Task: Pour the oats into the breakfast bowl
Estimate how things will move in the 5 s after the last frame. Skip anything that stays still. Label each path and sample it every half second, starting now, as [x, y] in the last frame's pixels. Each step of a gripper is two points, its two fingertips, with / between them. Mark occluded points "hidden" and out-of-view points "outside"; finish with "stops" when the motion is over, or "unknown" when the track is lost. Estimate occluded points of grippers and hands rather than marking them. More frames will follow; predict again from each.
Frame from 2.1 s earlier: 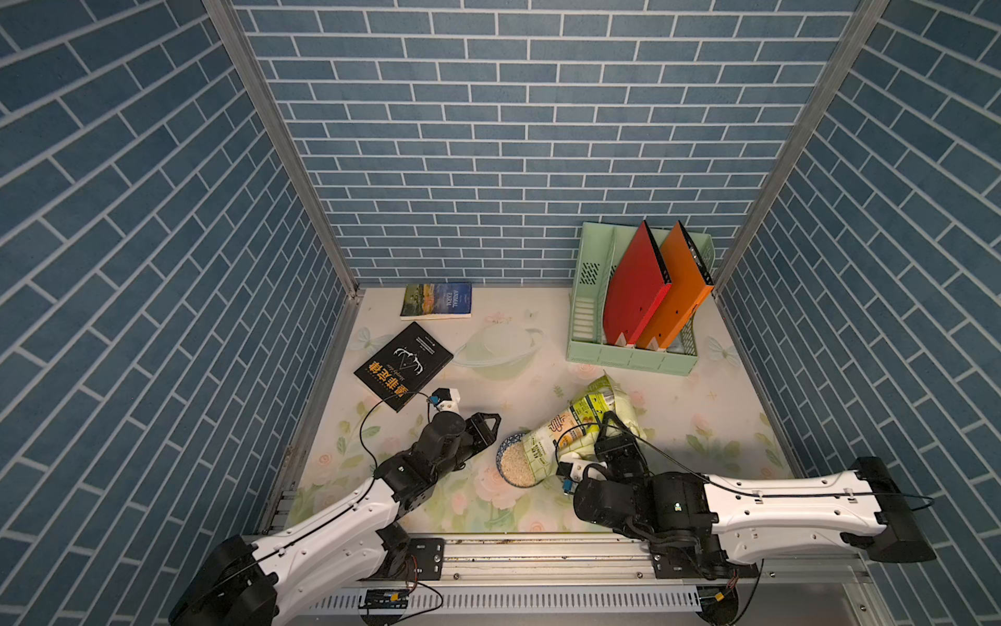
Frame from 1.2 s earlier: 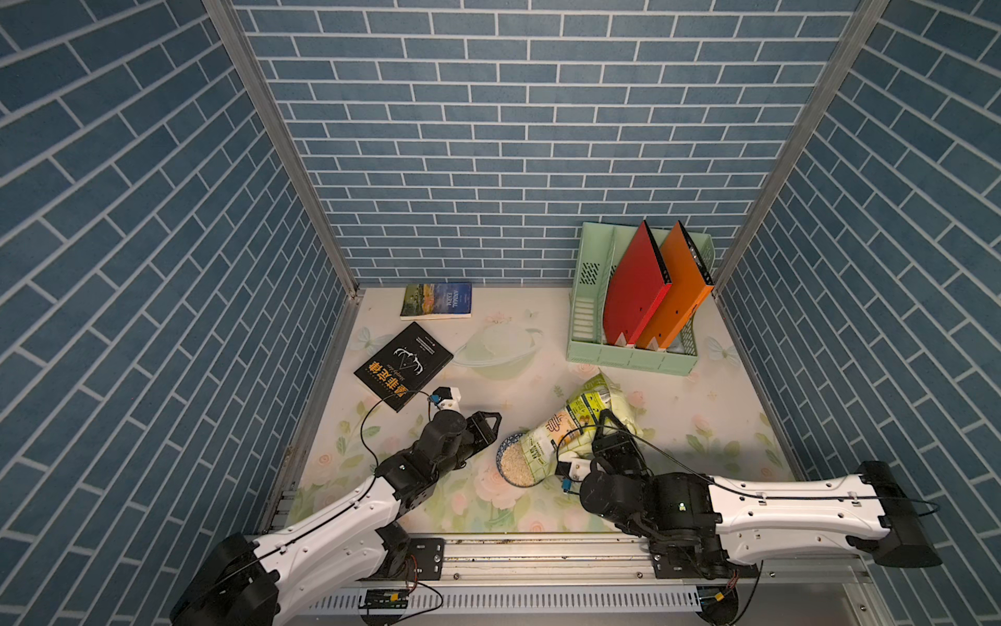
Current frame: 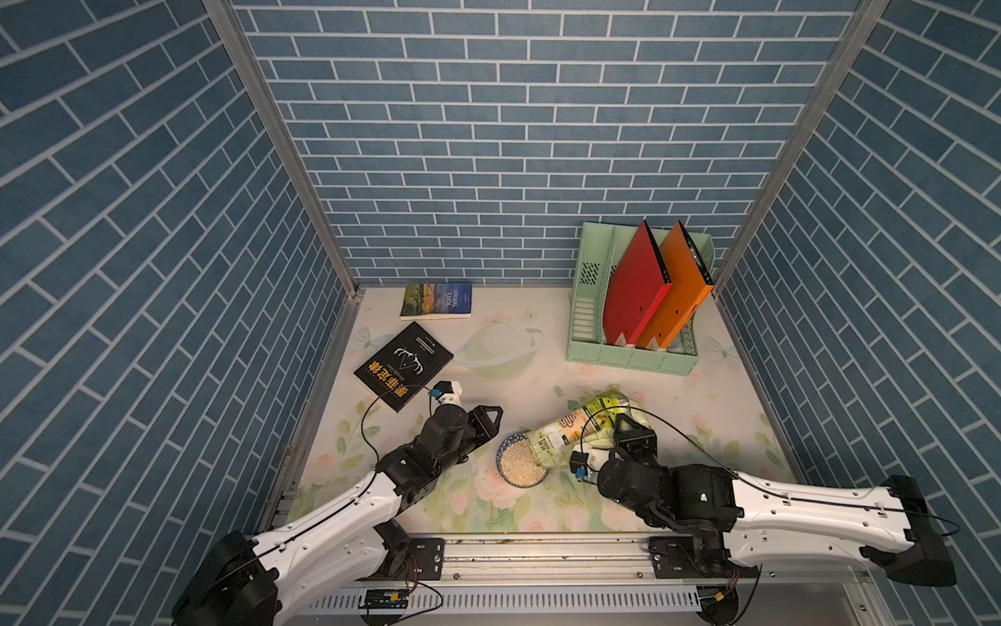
green oats bag: [586, 429] [585, 423] [583, 414] [582, 397] [583, 391] [582, 390] [579, 390] [581, 393] [583, 398] stops
robot's left gripper: [489, 418]/[502, 410] [489, 413]/[502, 404] [477, 399]/[494, 389] [473, 394]/[491, 385] [486, 397]/[504, 388] [500, 397]/[517, 390] [503, 394]/[520, 387] [506, 393]/[523, 386] [510, 394]/[526, 387] [516, 393]/[532, 386] [518, 393]/[535, 387]
robot's right gripper: [621, 422]/[620, 415] [625, 421]/[627, 413] [628, 418]/[632, 410] [617, 409]/[624, 402] [604, 417]/[611, 413] [601, 420]/[607, 417] [592, 420]/[603, 416] [580, 426]/[614, 413] [586, 421]/[622, 409] [588, 404]/[627, 389] [594, 372]/[628, 348]

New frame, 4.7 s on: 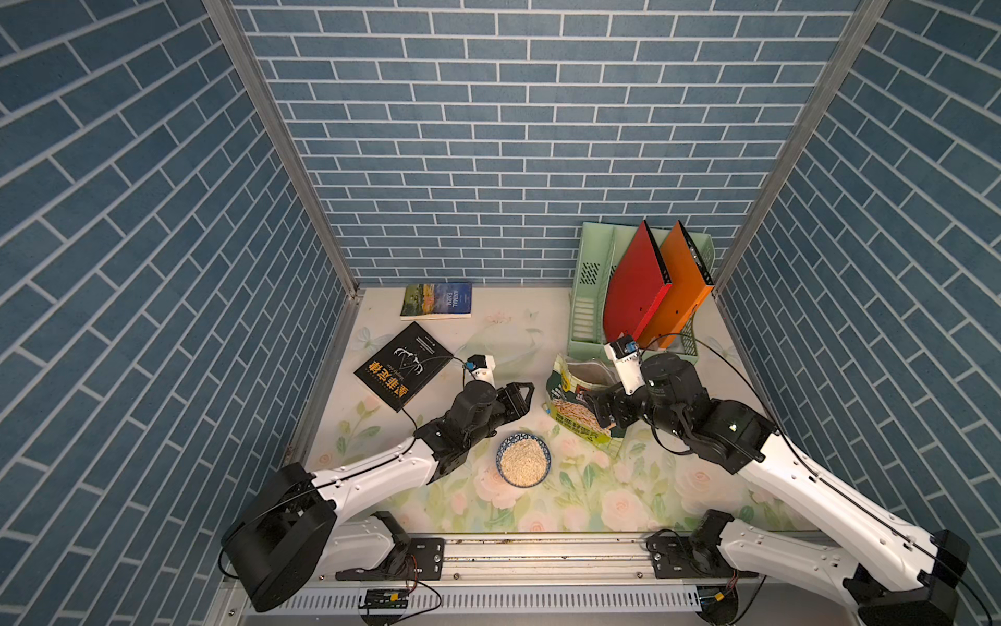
robot's left gripper: [517, 393]/[533, 387] [520, 393]/[537, 388] [526, 397]/[543, 394] [544, 386]/[562, 382] [555, 381]/[573, 378] [550, 380]/[568, 377] [544, 381]/[563, 378] [536, 382]/[555, 379] [519, 382]/[544, 378] [476, 357]/[517, 354] [395, 362]/[438, 347]
robot's right gripper: [585, 394]/[622, 374] [600, 388]/[628, 361] [605, 407]/[626, 385] [607, 400]/[608, 399] [594, 413]/[605, 405] [588, 398]/[589, 397] [580, 382]/[582, 381] [571, 371]/[572, 370] [561, 364]/[562, 363] [580, 349]/[617, 326] [684, 354]/[734, 365]

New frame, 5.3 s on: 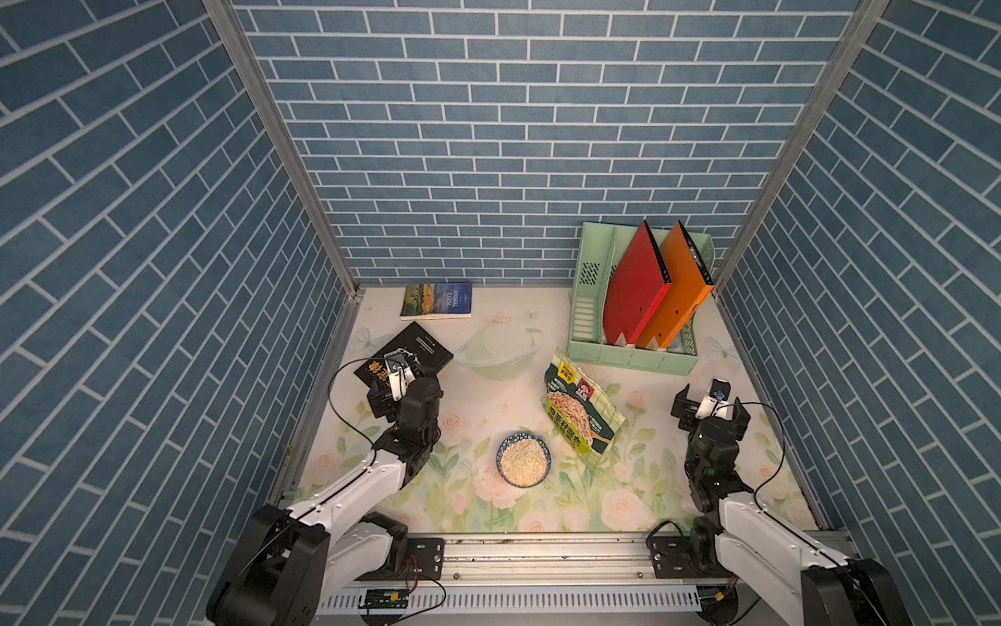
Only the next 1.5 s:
robot's right gripper: [688, 386]/[734, 399] [669, 377]/[712, 383] [659, 372]/[700, 373] [659, 367]/[700, 369]

